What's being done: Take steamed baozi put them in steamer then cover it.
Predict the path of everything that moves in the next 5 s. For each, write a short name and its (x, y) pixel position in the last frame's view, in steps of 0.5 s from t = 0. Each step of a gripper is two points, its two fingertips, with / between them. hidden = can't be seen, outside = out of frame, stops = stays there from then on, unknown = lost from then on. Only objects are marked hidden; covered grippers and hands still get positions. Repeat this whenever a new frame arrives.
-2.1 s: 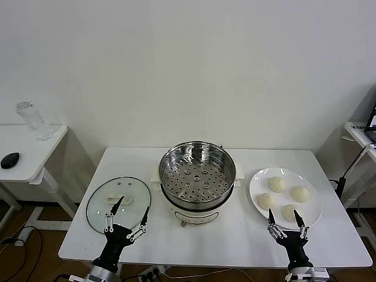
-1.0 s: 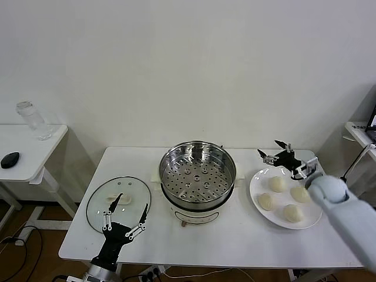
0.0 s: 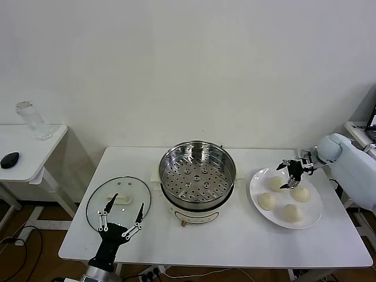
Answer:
white baozi: (277, 184) (277, 184) (277, 183) (260, 155) (224, 140) (205, 155) (198, 163) stops
robot's left gripper: (115, 194)/(143, 204) (115, 195)/(142, 204) (113, 194)/(140, 203) (113, 194)/(141, 203) (112, 193)/(140, 202) (112, 192)/(140, 201) (110, 191)/(139, 200) (109, 191)/(138, 199) (111, 190)/(140, 199) (110, 189)/(138, 197) (108, 190)/(137, 197)
robot's right gripper: (280, 171)/(283, 189) (279, 176)/(284, 193) (278, 174)/(283, 188) (251, 138)/(262, 152) (210, 137)/(227, 145) (196, 157)/(214, 160) (189, 161)/(207, 164) (190, 156)/(210, 162) (239, 141)/(254, 159) (272, 171)/(282, 191) (270, 187)/(278, 206)

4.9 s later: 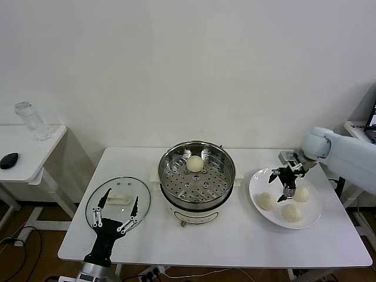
white baozi: (267, 201) (267, 201) (266, 201) (266, 196) (254, 173) (220, 149) (188, 164) (179, 174) (177, 179) stops
robot's left gripper: (109, 189)/(137, 197) (107, 190)/(136, 197) (105, 190)/(134, 197) (104, 188)/(133, 195) (105, 186)/(135, 195) (106, 184)/(135, 192) (108, 182)/(137, 191) (105, 182)/(135, 190) (103, 182)/(133, 190) (106, 182)/(136, 190) (107, 183)/(137, 192)
robot's right gripper: (271, 185)/(279, 205) (266, 190)/(274, 209) (265, 193)/(272, 211) (266, 189)/(272, 204) (254, 150)/(262, 165) (211, 145)/(219, 160) (184, 160)/(192, 175) (176, 170)/(184, 184) (174, 168)/(184, 186) (214, 144)/(224, 164) (279, 161)/(289, 182)

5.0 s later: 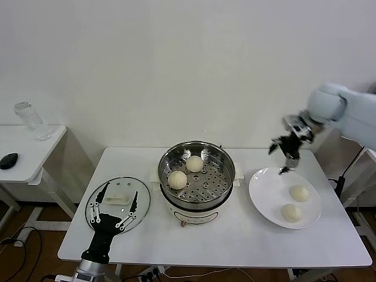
white baozi: (292, 213) (292, 213) (292, 213) (292, 213) (287, 203) (274, 179) (228, 162) (208, 179) (204, 189) (203, 194) (201, 193)
robot's left gripper: (107, 183)/(137, 192) (106, 185)/(136, 194) (105, 187)/(134, 195) (103, 186)/(133, 195) (102, 186)/(132, 194) (102, 184)/(132, 193) (100, 183)/(131, 192) (98, 183)/(129, 191) stops
robot's right gripper: (279, 161)/(289, 182) (292, 193)/(302, 214) (291, 201)/(300, 222) (290, 204)/(297, 223) (289, 203)/(295, 219) (264, 166)/(273, 181) (214, 160)/(231, 170) (199, 181)/(218, 182) (198, 193)/(217, 191) (194, 194)/(217, 191) (206, 169)/(229, 173)

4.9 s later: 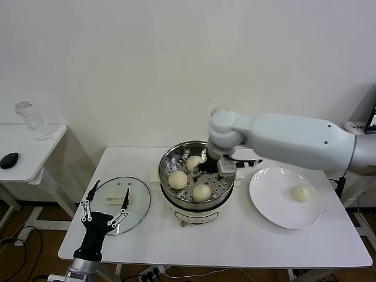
white baozi: (300, 193) (300, 193) (300, 193) (300, 193) (300, 193) (300, 193) (301, 188) (278, 159) (238, 154) (220, 163) (217, 171)
robot's right gripper: (199, 177)/(223, 178) (250, 146)/(266, 165) (301, 160)/(309, 180) (307, 178)/(313, 197) (301, 183)/(306, 201) (299, 186)/(303, 201) (300, 181)/(303, 194) (271, 151)/(276, 165) (230, 147)/(237, 161) (216, 160)/(224, 173) (213, 167)/(221, 180)

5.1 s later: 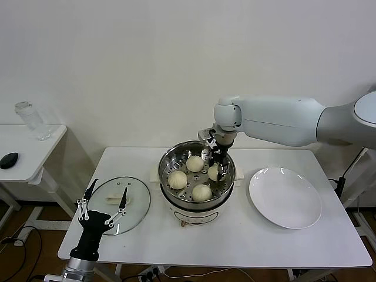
robot's left gripper: (95, 179)/(126, 188) (93, 179)/(124, 187) (96, 180)/(127, 189) (93, 177)/(125, 186) (88, 177)/(116, 187) (98, 189)/(116, 201) (105, 200)/(115, 211) (108, 195)/(115, 206) (111, 188)/(118, 200) (113, 184)/(119, 196) (115, 182)/(120, 194)
robot's right gripper: (214, 168)/(222, 181) (211, 166)/(222, 184) (199, 154)/(209, 174) (202, 101)/(192, 124) (267, 106)/(242, 115) (313, 158)/(286, 157) (310, 179)/(283, 176) (305, 188)/(279, 185) (301, 191)/(276, 189) stops

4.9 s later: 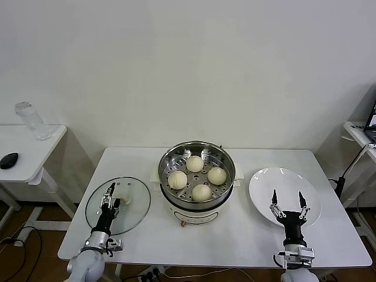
glass lid with white handle: (118, 206) (118, 206) (116, 207) (99, 183) (127, 163) (172, 163) (193, 165) (201, 168) (200, 171) stops
robot's left gripper: (115, 182)/(120, 195) (116, 185)/(119, 192) (116, 188)/(116, 190) (96, 165)/(97, 166) (119, 143)/(120, 145) (167, 139)/(168, 142) (190, 141)/(190, 143) (200, 143)/(200, 146) (202, 148)/(202, 150) (200, 149)/(200, 151) (198, 148)/(198, 151)
robot's right gripper: (301, 193)/(276, 191) (301, 192)/(276, 190) (302, 192)/(277, 190) (301, 193)/(275, 191) (300, 196)/(274, 194) (296, 198)/(271, 196) stops

